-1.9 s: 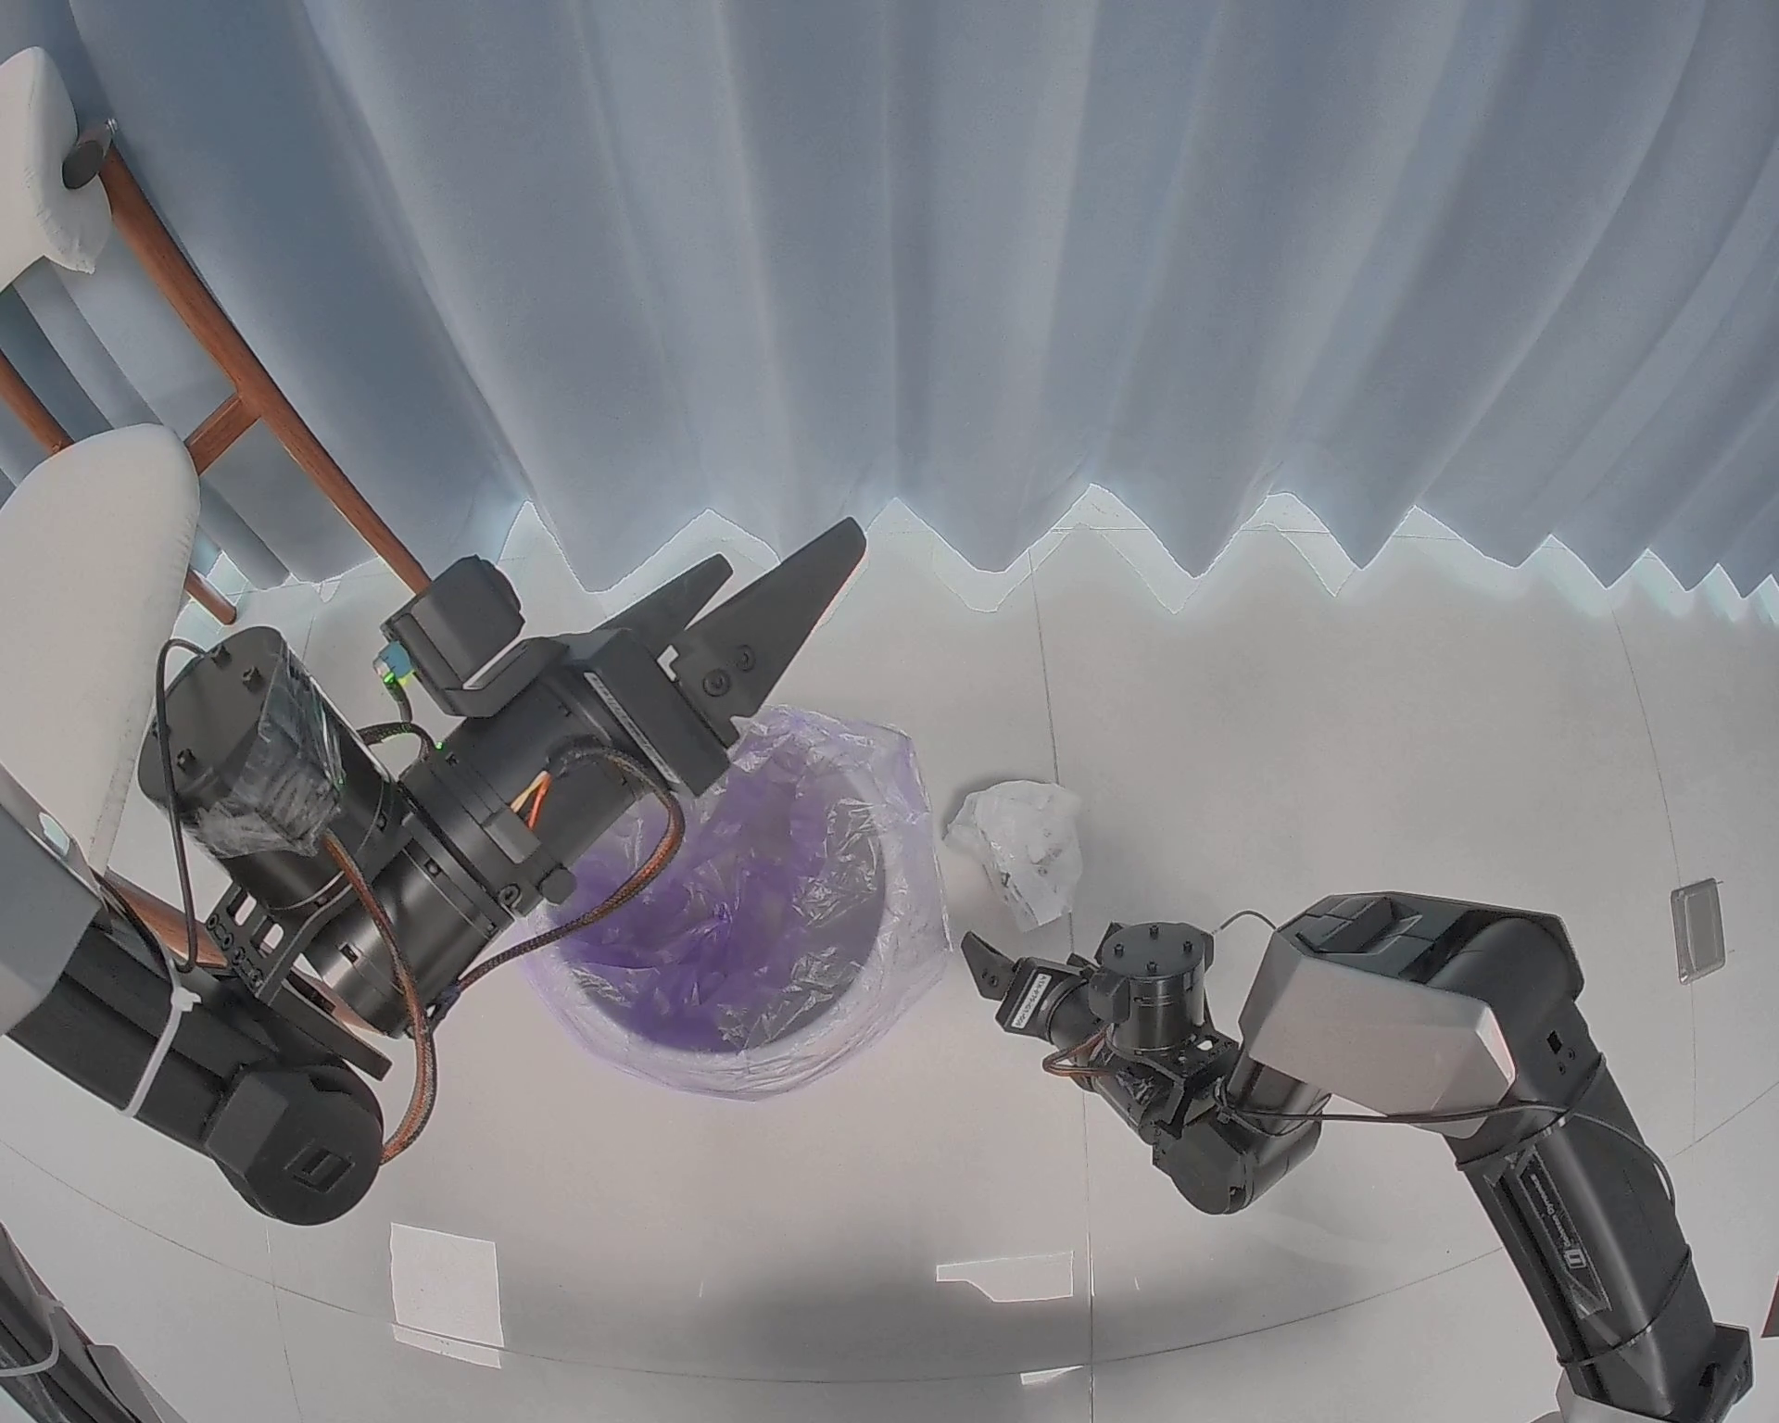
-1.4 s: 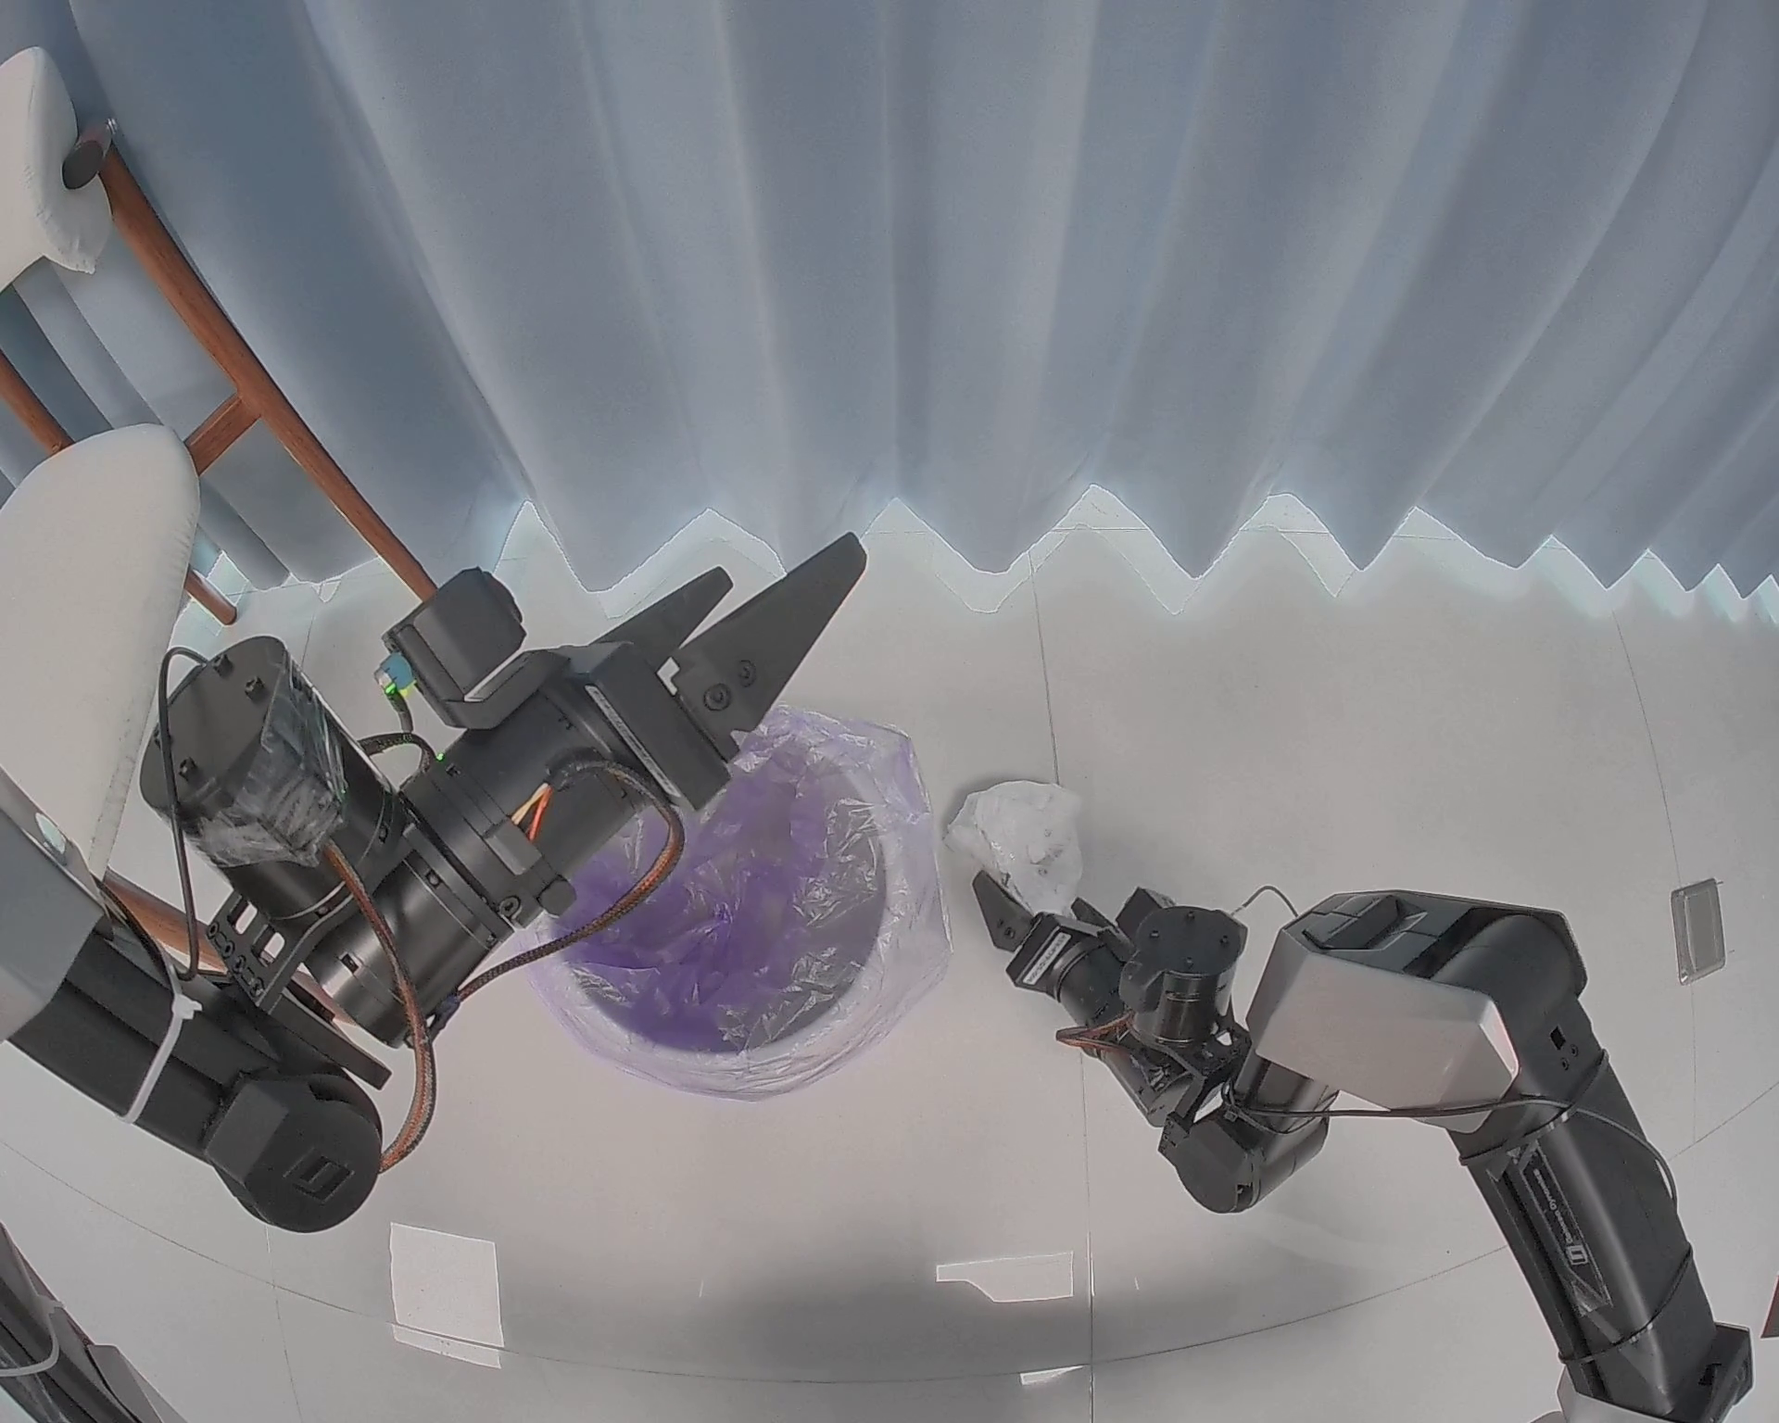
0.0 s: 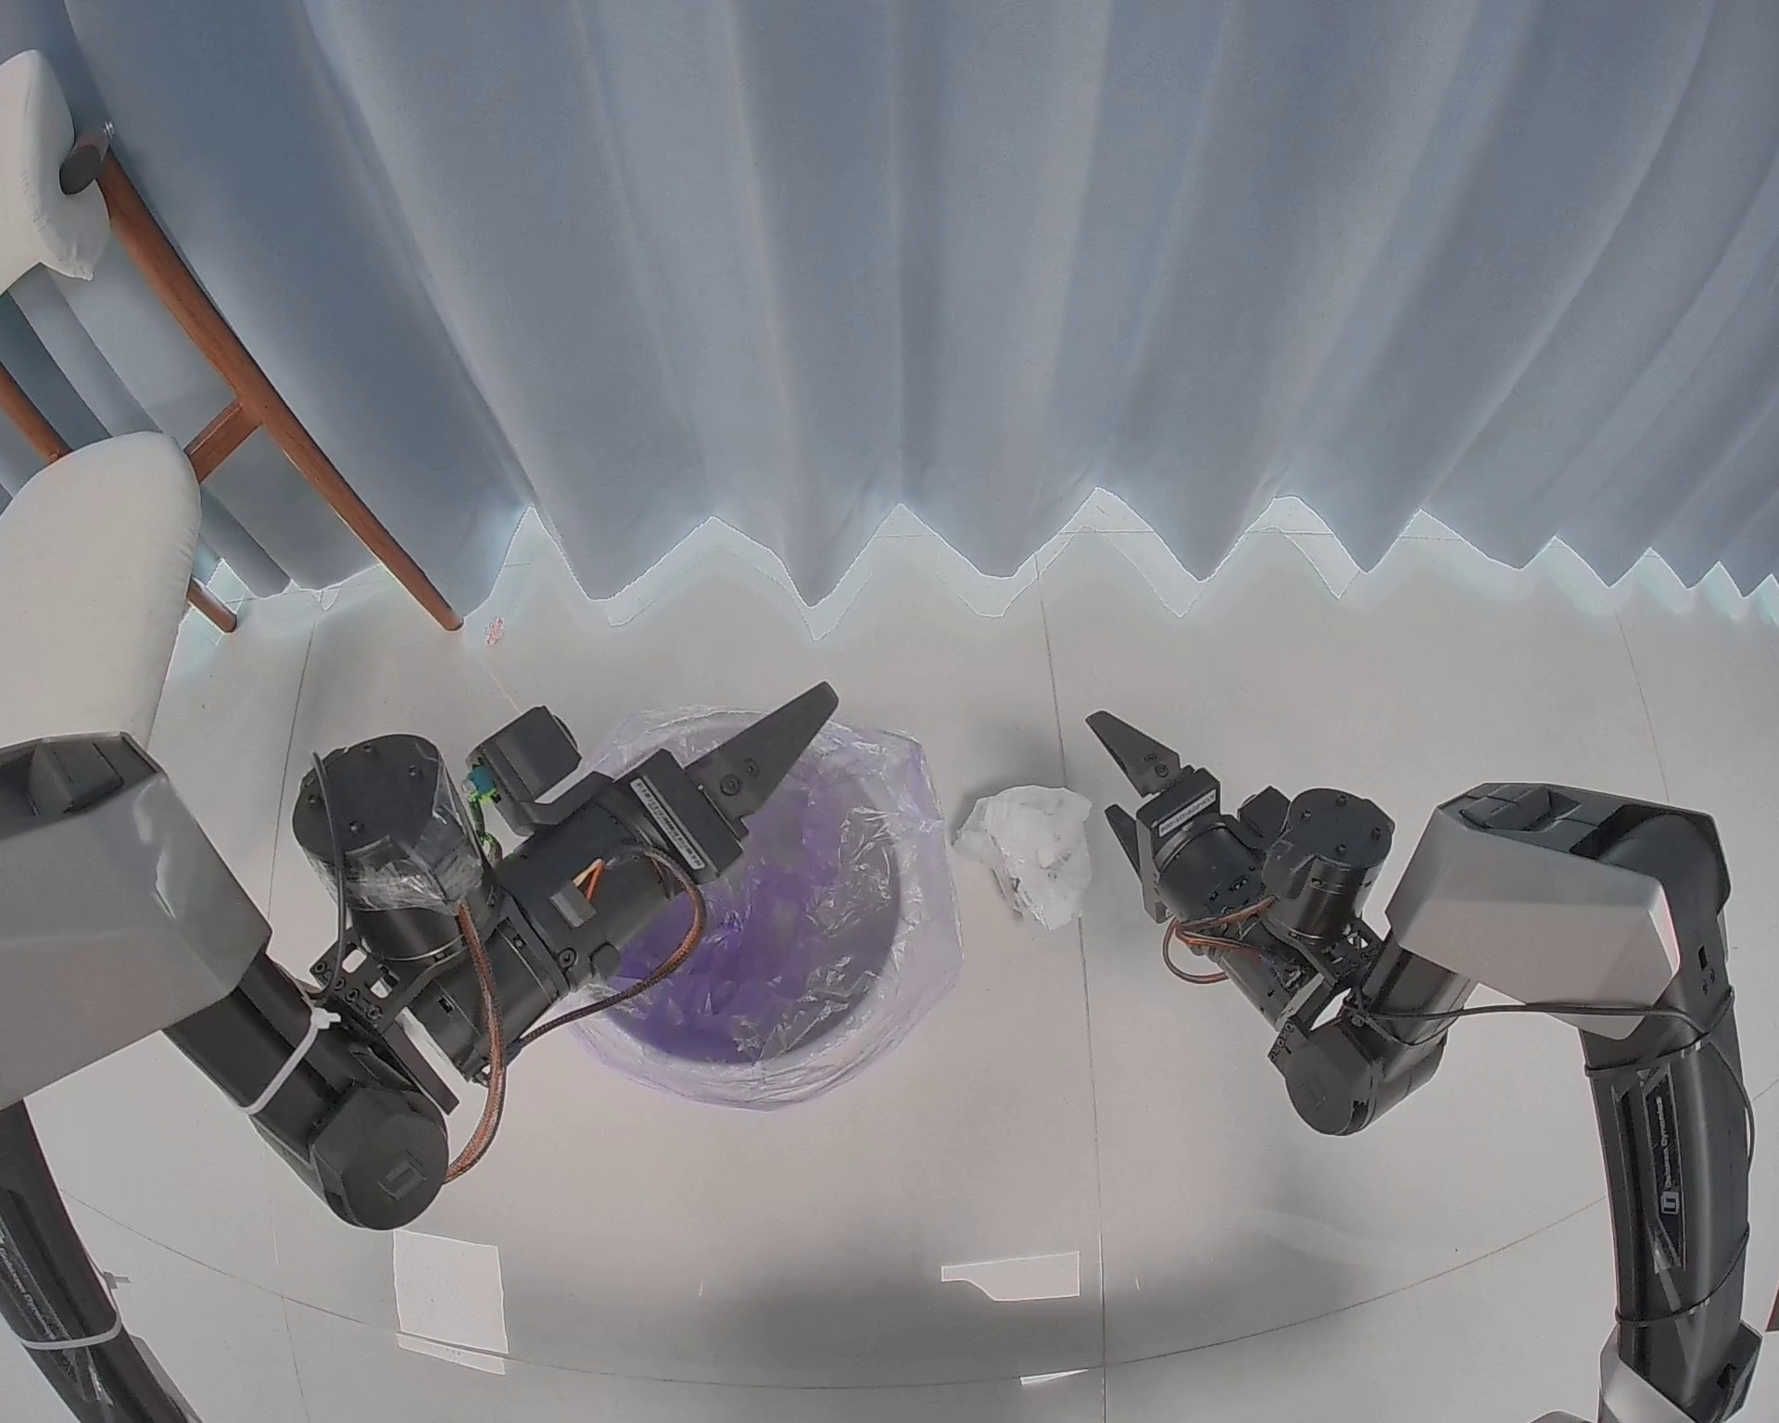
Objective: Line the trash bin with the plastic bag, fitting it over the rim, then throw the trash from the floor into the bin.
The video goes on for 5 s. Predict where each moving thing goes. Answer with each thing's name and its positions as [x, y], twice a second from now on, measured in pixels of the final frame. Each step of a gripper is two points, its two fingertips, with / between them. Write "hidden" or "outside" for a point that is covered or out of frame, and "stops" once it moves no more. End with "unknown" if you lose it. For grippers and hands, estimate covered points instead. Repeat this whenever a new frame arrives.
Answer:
purple plastic bag: [748, 906] [738, 841] [727, 829] [746, 801] [758, 775] stops
round trash bin: [737, 906] [729, 833] [717, 828] [738, 795] [753, 762] stops
crumpled white paper: [1026, 851] [1020, 797] [1016, 769] stops
robot's left gripper: [728, 748]/[822, 694] [741, 806]/[832, 753] [736, 955]/[853, 945] [695, 1043]/[814, 1042] [648, 992]/[763, 980] [504, 989]/[609, 974] [537, 936]/[638, 924] [552, 917]/[651, 903] stops
robot's right gripper: [1097, 725]/[1113, 816] [1097, 726]/[1113, 817] [1094, 731]/[1111, 820] [1084, 731]/[1103, 817] [1079, 739]/[1102, 822] [1077, 746]/[1100, 828] stops

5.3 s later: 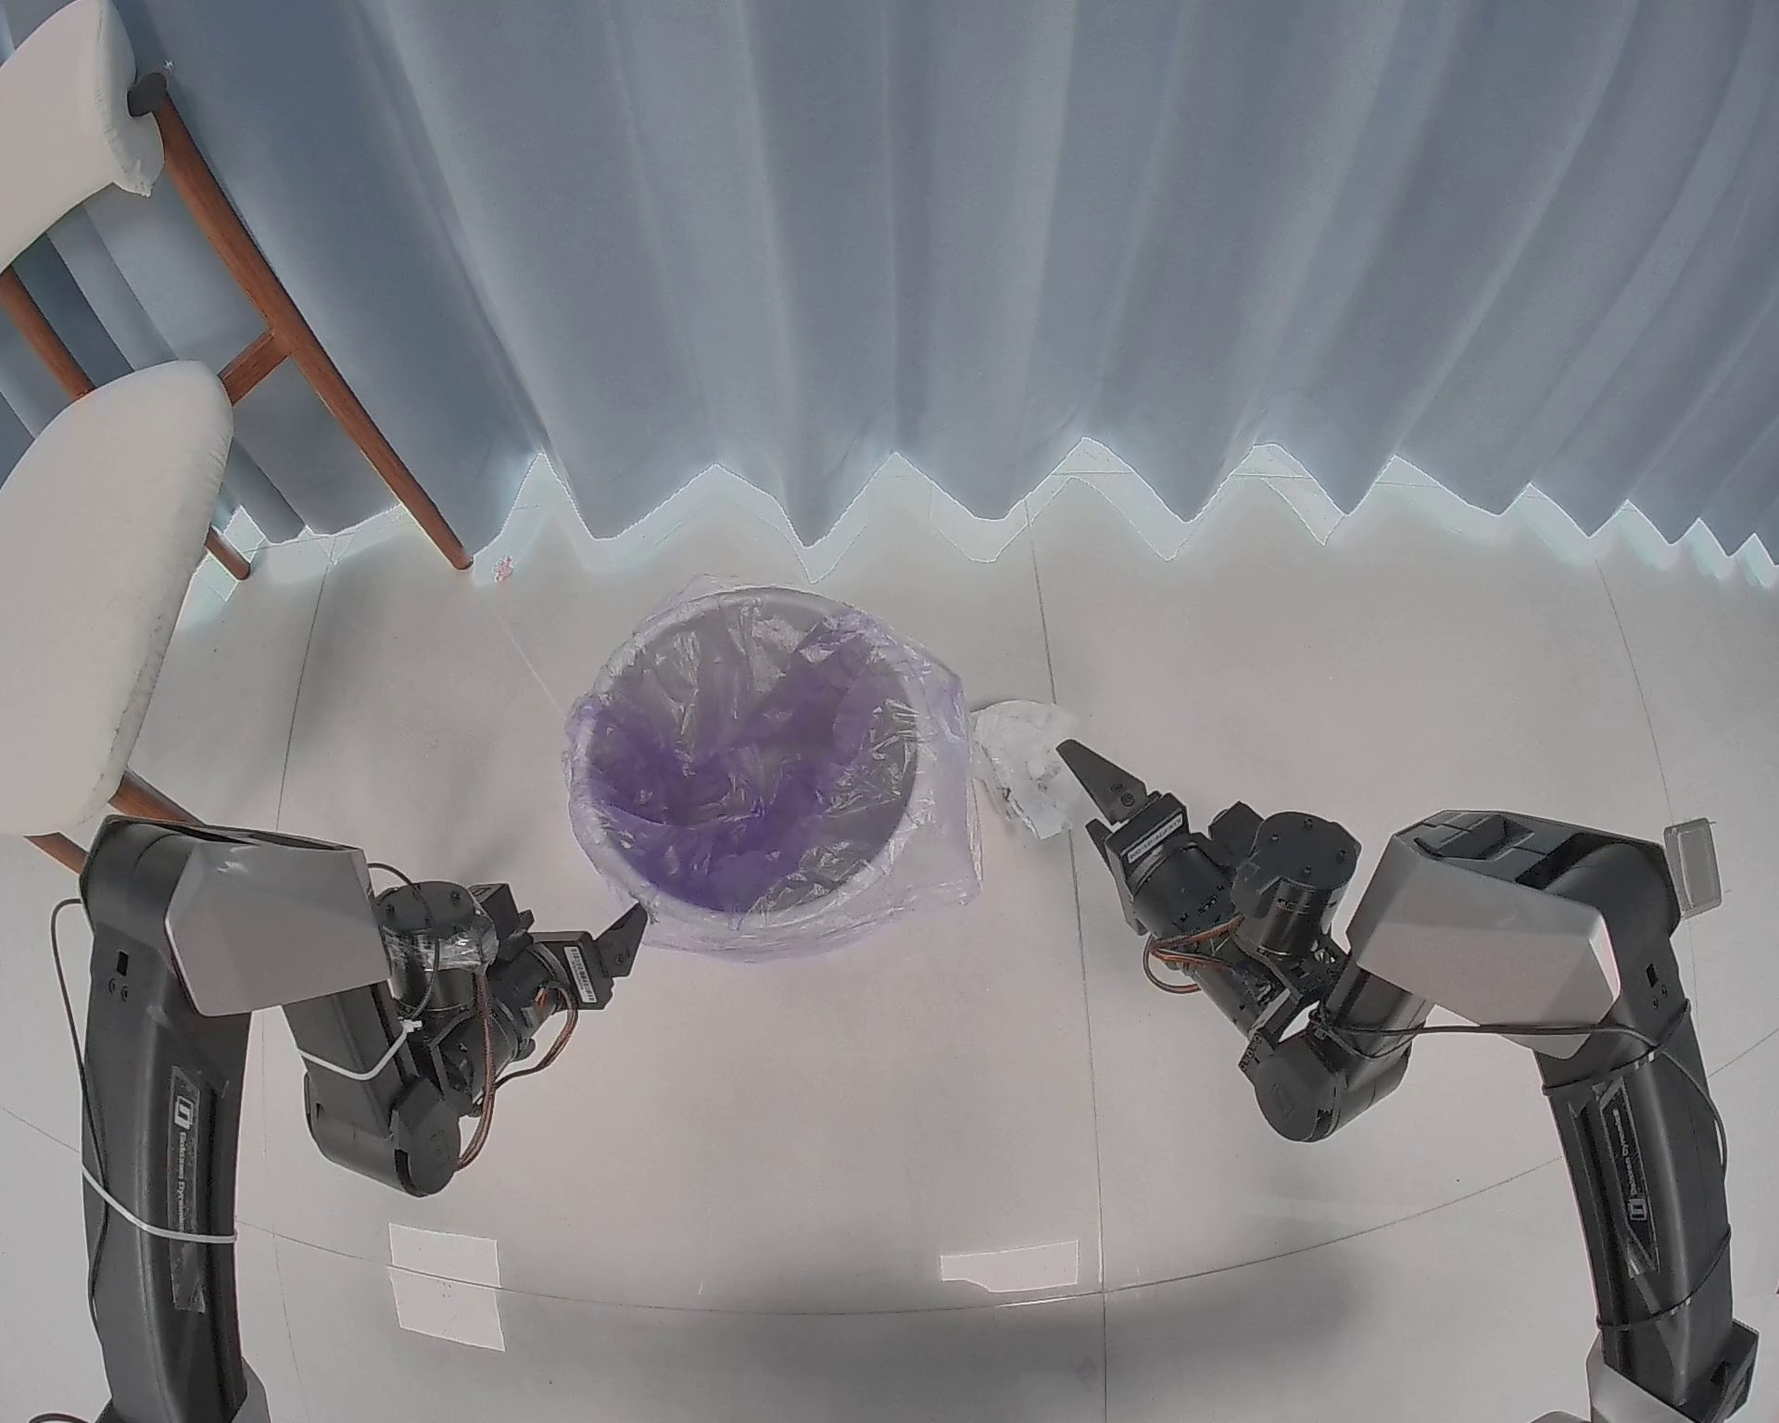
robot's left gripper: [531, 916]/[636, 910] [460, 882]/[575, 877] [405, 919]/[524, 916] [344, 1003]/[458, 1015] [325, 1184]/[447, 1269] [357, 1335]/outside [380, 1355]/outside [321, 1050]/[401, 1170] [385, 719]/[480, 719] [364, 694]/[459, 700] [366, 709]/[464, 727]
robot's right gripper: [1068, 752]/[1094, 831] [1066, 758]/[1095, 833] [1063, 792]/[1098, 869] [1067, 793]/[1103, 873] [1073, 787]/[1107, 868] [1074, 784]/[1108, 865] [1075, 786]/[1109, 866] [1050, 820]/[1109, 874] [998, 919]/[1102, 893] [894, 948]/[993, 912] [873, 892]/[971, 866]

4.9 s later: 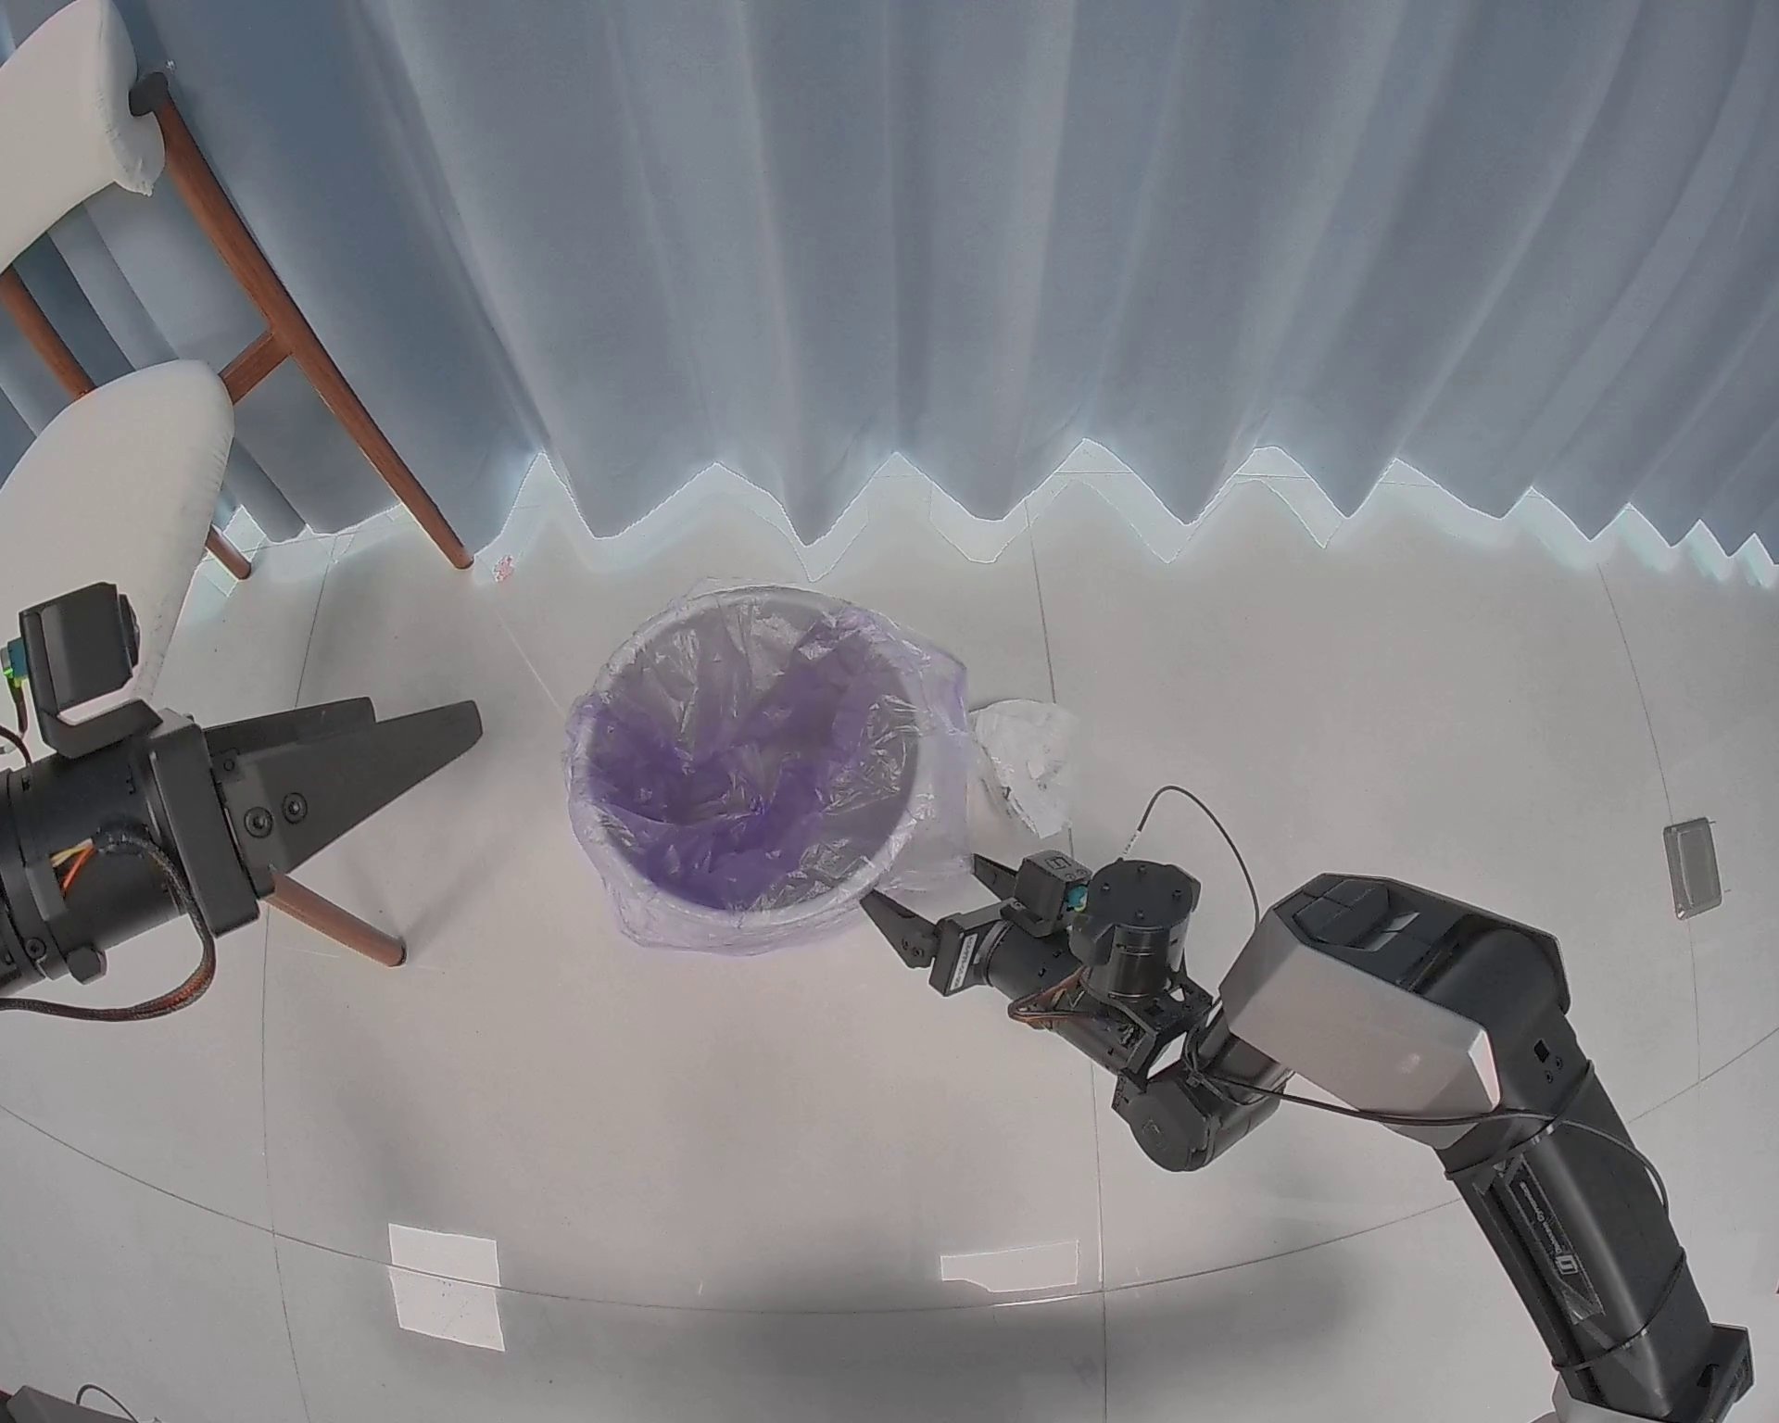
robot's left gripper: [365, 706]/[462, 718] [368, 721]/[467, 744] [356, 711]/[455, 726] [336, 670]/[437, 651] [388, 787]/[479, 765] [446, 838]/[524, 820] [497, 777]/[569, 763] [545, 736]/[617, 723] [512, 827]/[589, 806] [508, 809]/[584, 779] [424, 744]/[506, 703]
robot's right gripper: [872, 894]/[970, 866] [894, 903]/[989, 885] [907, 921]/[1000, 908] [970, 955]/[1063, 938] [1013, 992]/[1106, 979] [1027, 1016]/[1120, 1004] [1026, 1020]/[1119, 1008] [1028, 1019]/[1121, 1007] [1026, 1023]/[1119, 1011] [1026, 1026]/[1119, 1014] [1032, 977]/[1118, 987]

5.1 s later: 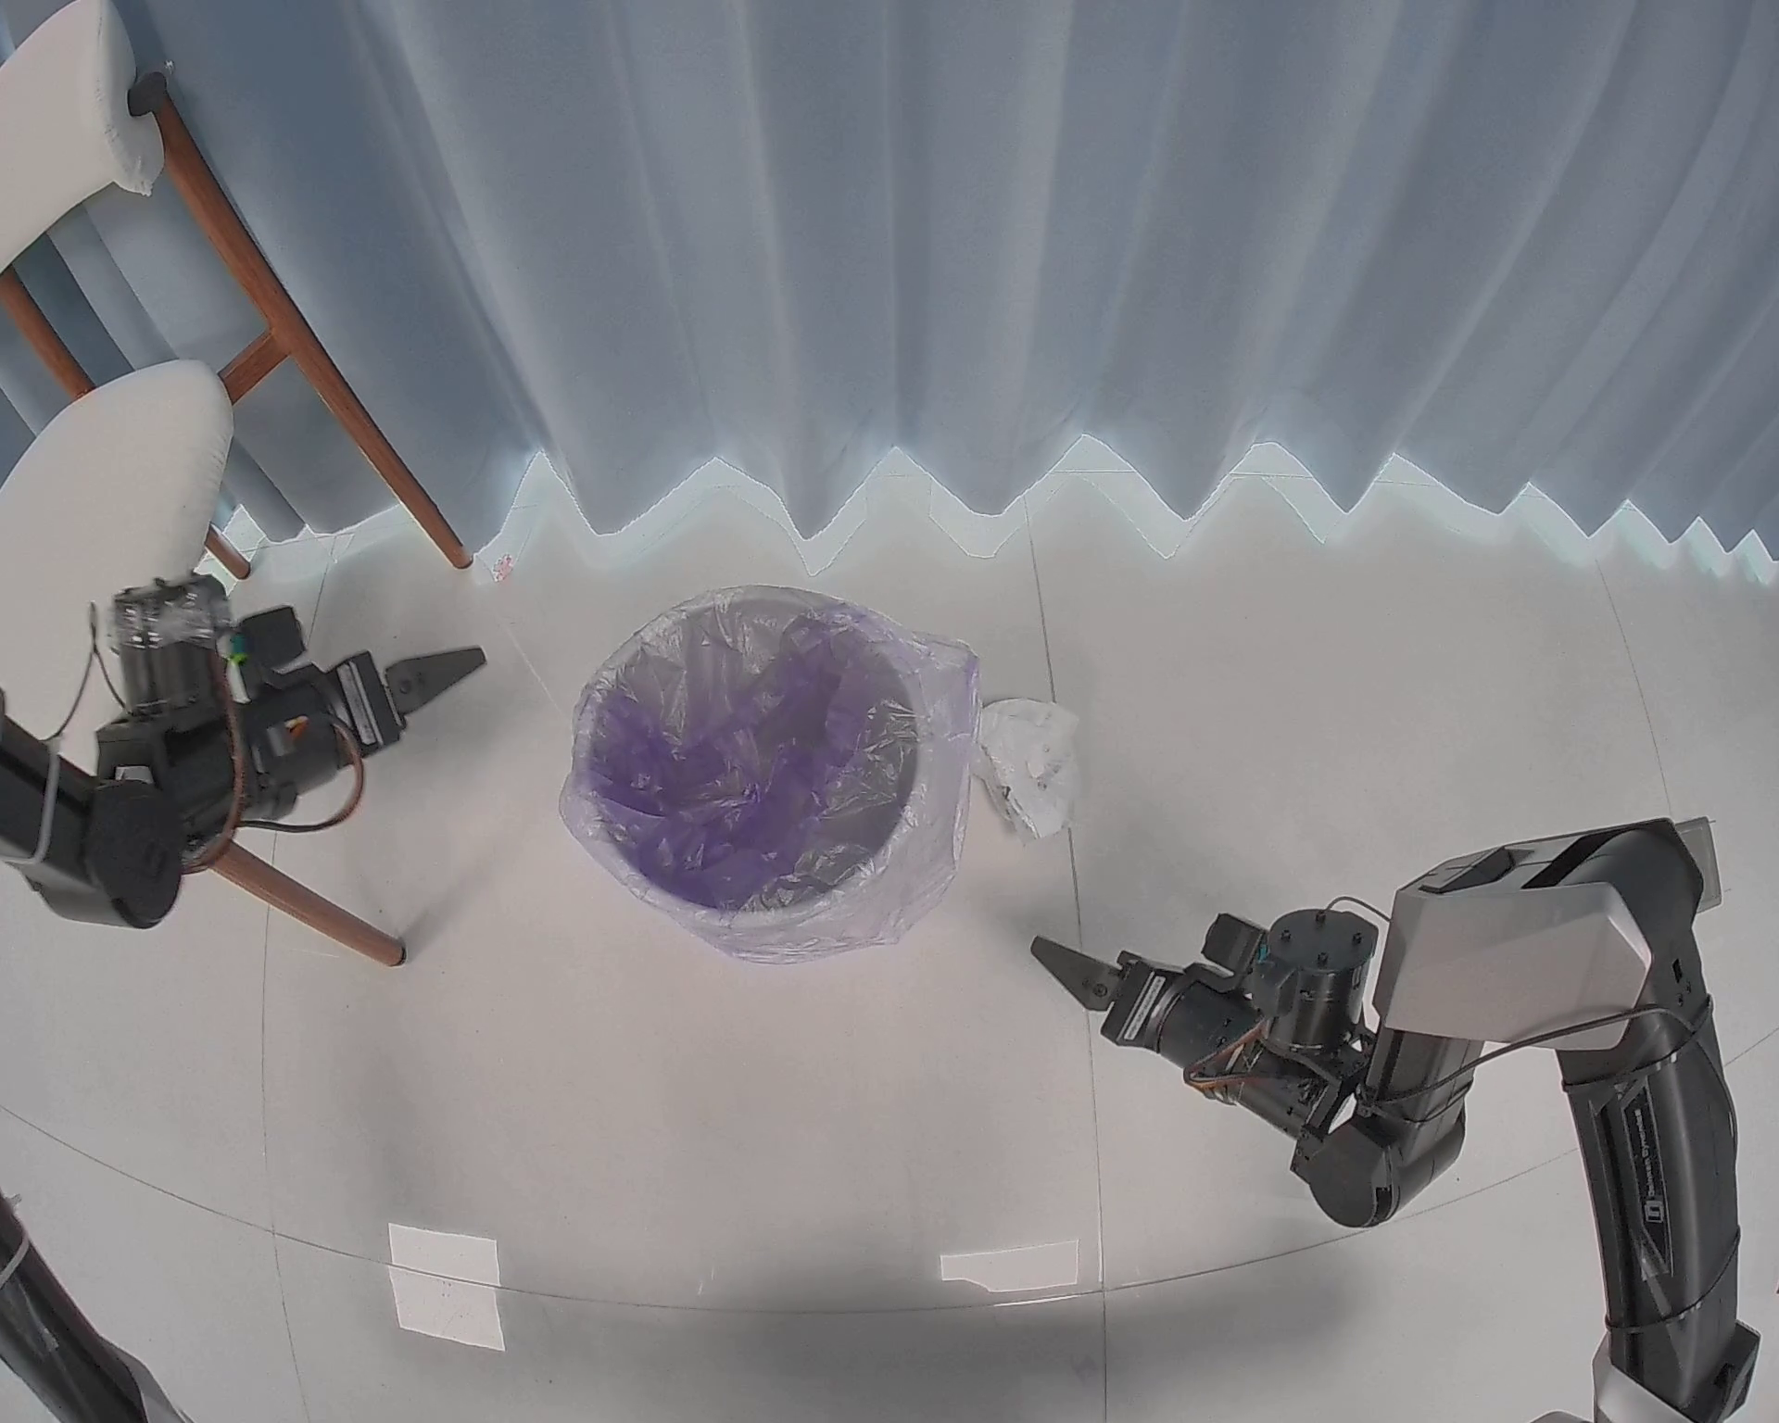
purple plastic bag: [767, 773] [767, 837] [767, 871] [766, 874] [764, 873] [764, 873] [765, 894] [767, 939] stops
round trash bin: [751, 762] [753, 831] [751, 867] [751, 870] [751, 867] [751, 867] [751, 889] [751, 937] stops
crumpled white paper: [1026, 764] [1031, 817] [1029, 859] [1026, 863] [1026, 839] [1026, 815] [1026, 829] [1023, 865] [1013, 865] [1017, 852] [1049, 855]
robot's left gripper: [389, 700]/[471, 657] [268, 610]/[344, 573] [250, 539]/[318, 508] [257, 534]/[323, 507] [261, 539]/[328, 514] [270, 546]/[336, 526] [262, 558]/[325, 540] stops
robot's right gripper: [1042, 949]/[1124, 966] [1057, 826]/[1143, 862] [1026, 835]/[1121, 838] [1034, 960]/[1126, 960] [1093, 763]/[1101, 765] [1184, 789]/[1191, 790] [1109, 859]/[1221, 848] [1026, 872]/[1132, 858] [984, 867]/[1084, 851] [998, 905]/[1072, 893] [1058, 873]/[1093, 869]

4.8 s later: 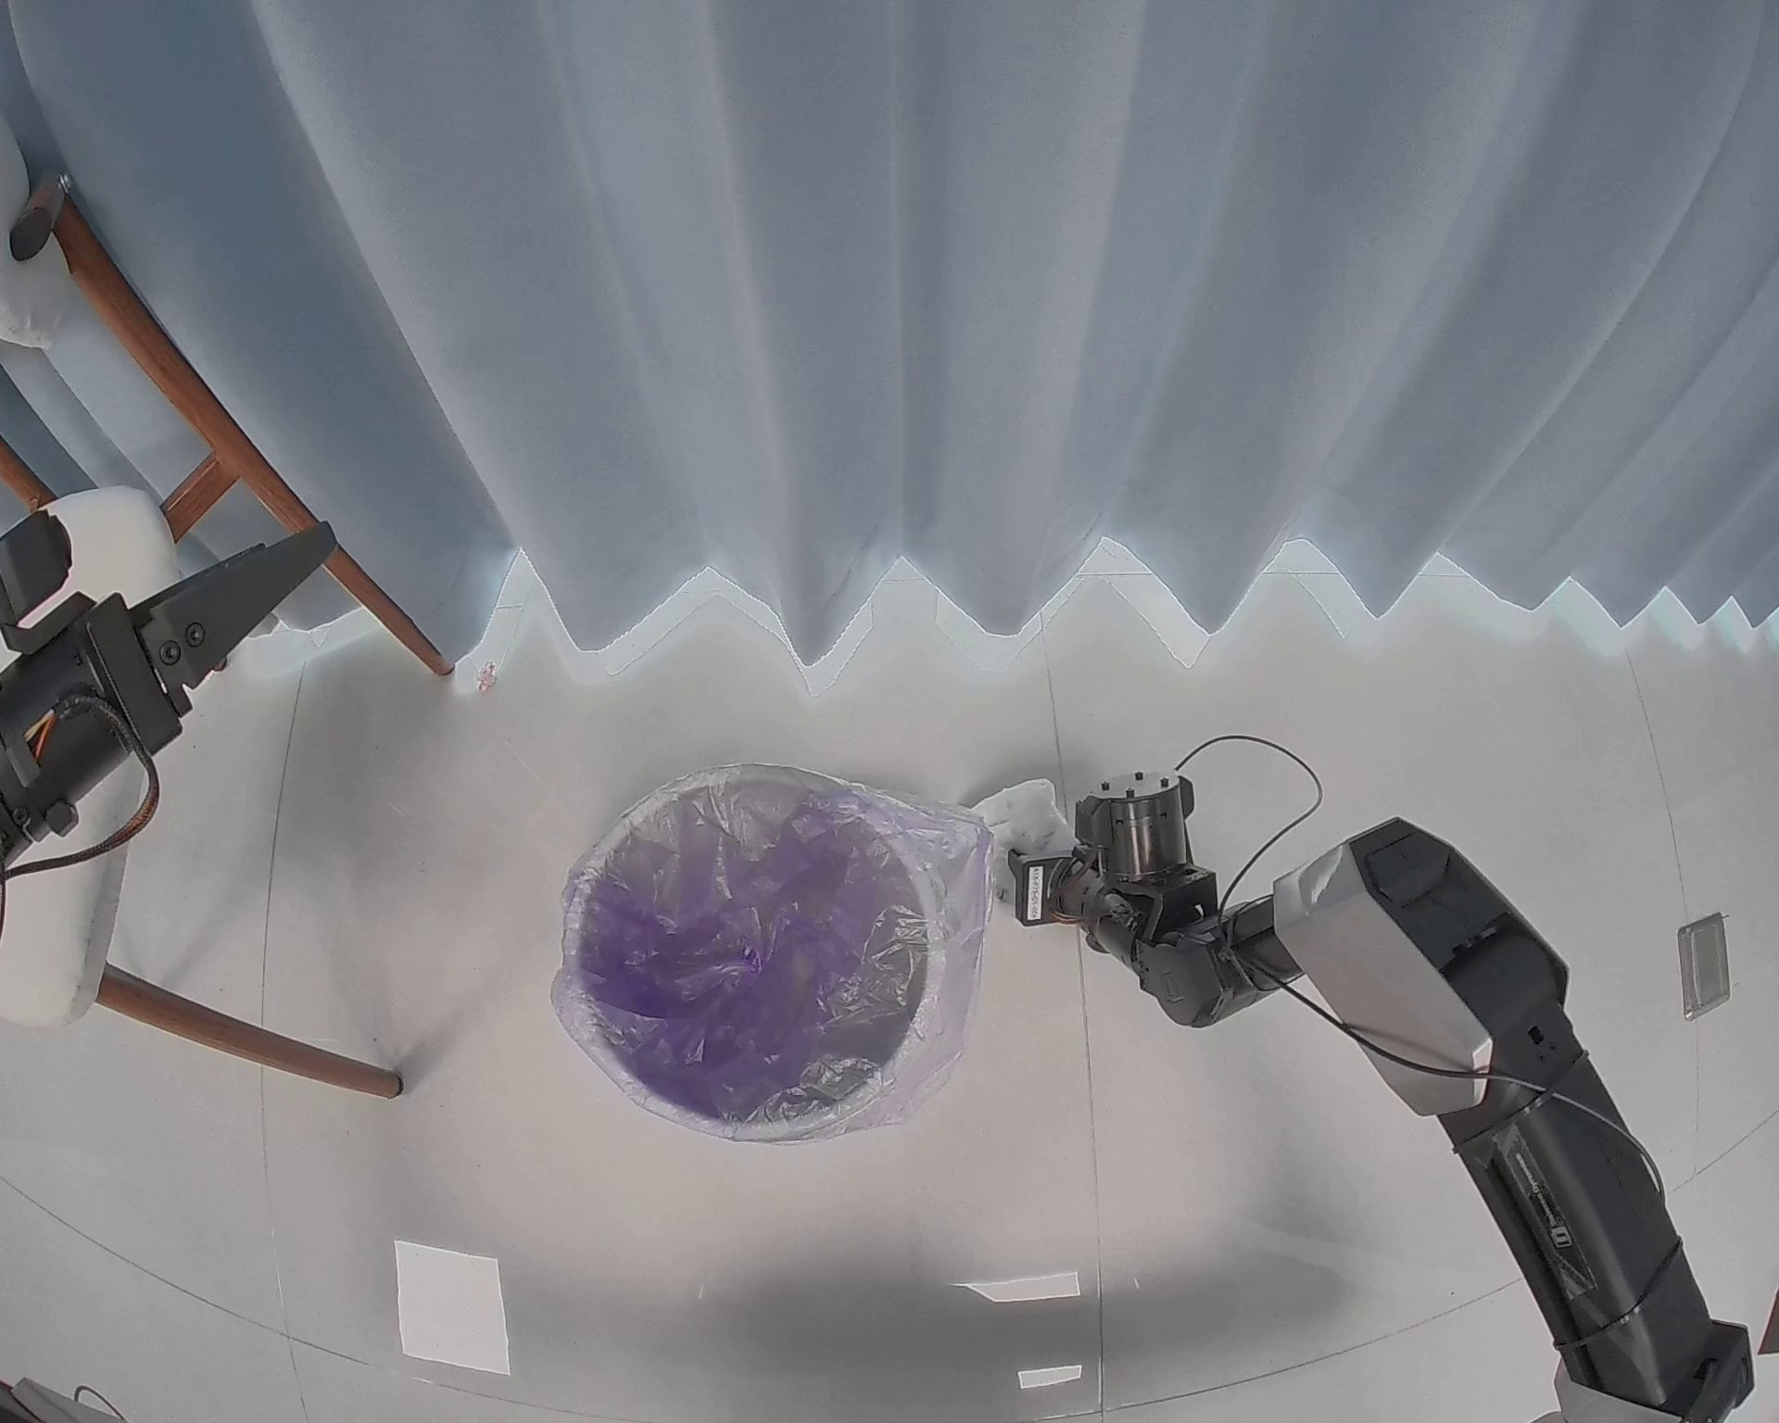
crumpled white paper: [1020, 845] [1092, 870] [1190, 800] [1048, 825] [906, 850] [792, 879] [790, 927] [794, 972] stops
robot's left gripper: [257, 550]/[316, 535] [258, 552]/[317, 539] [256, 555]/[314, 543] [255, 555]/[314, 543] [252, 545]/[310, 535] [253, 547]/[310, 537] [255, 549]/[313, 539] [256, 550]/[314, 541] [232, 503]/[285, 503] [155, 667]/[181, 744] [101, 1003]/[191, 1115]
robot's right gripper: [1023, 860]/[1076, 854] [1123, 879]/[1137, 877] [1235, 809]/[1250, 808] [1083, 834]/[1100, 829] [879, 897]/[897, 889] [854, 881]/[871, 875] [841, 925]/[857, 920] [765, 965]/[871, 923] [958, 800]/[1101, 757] [1454, 799]/[1564, 772] [1660, 1038]/[1750, 981]

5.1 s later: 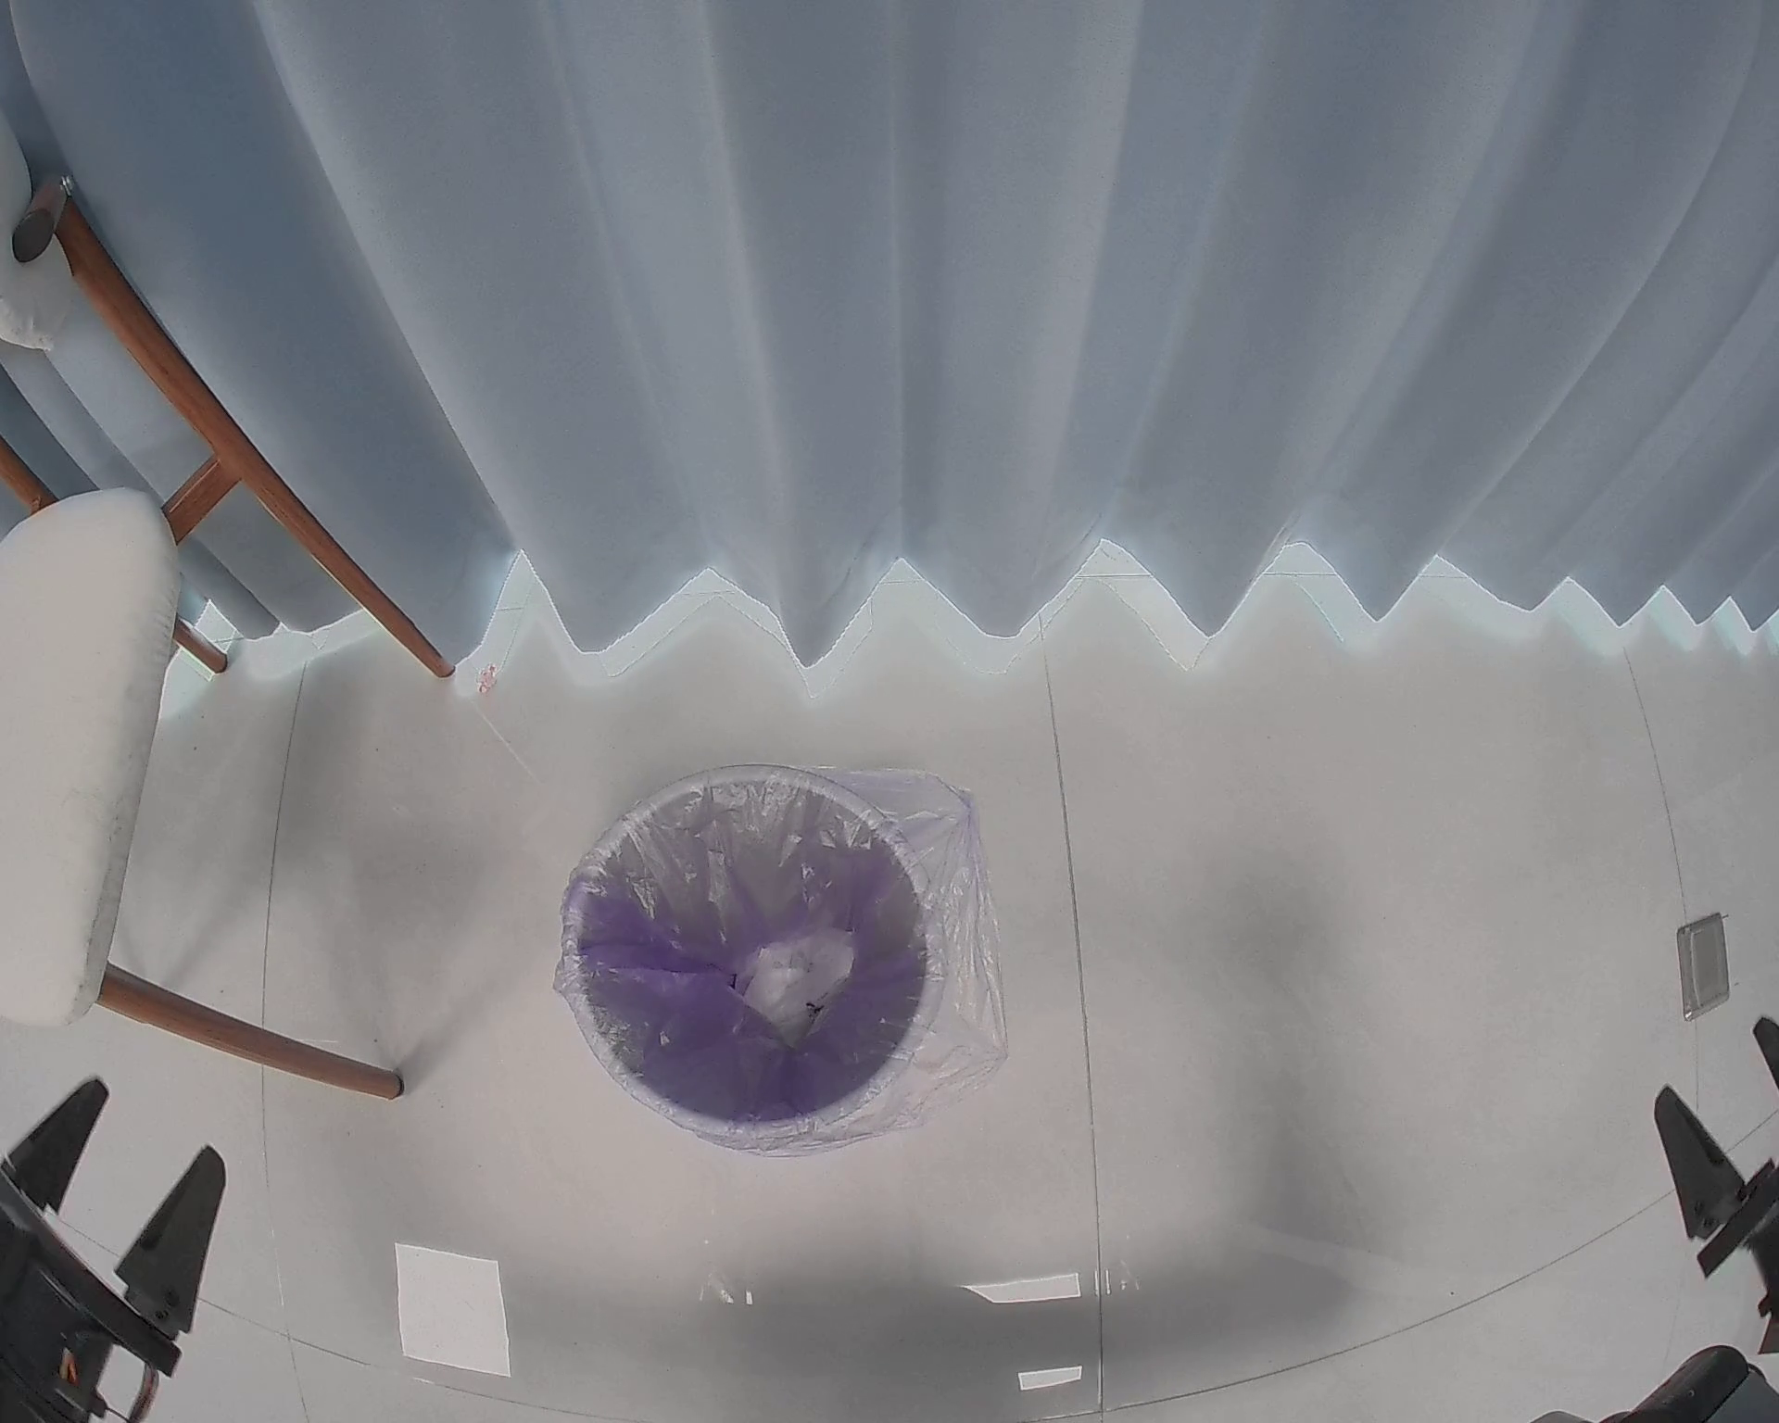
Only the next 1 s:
robot's left gripper: [99, 1077]/[206, 1152] [108, 1201]/[238, 1275] [91, 1199]/[219, 1270]
robot's right gripper: [1669, 1092]/[1760, 1031] [1673, 1190]/[1768, 1126] [1679, 1186]/[1772, 1128]

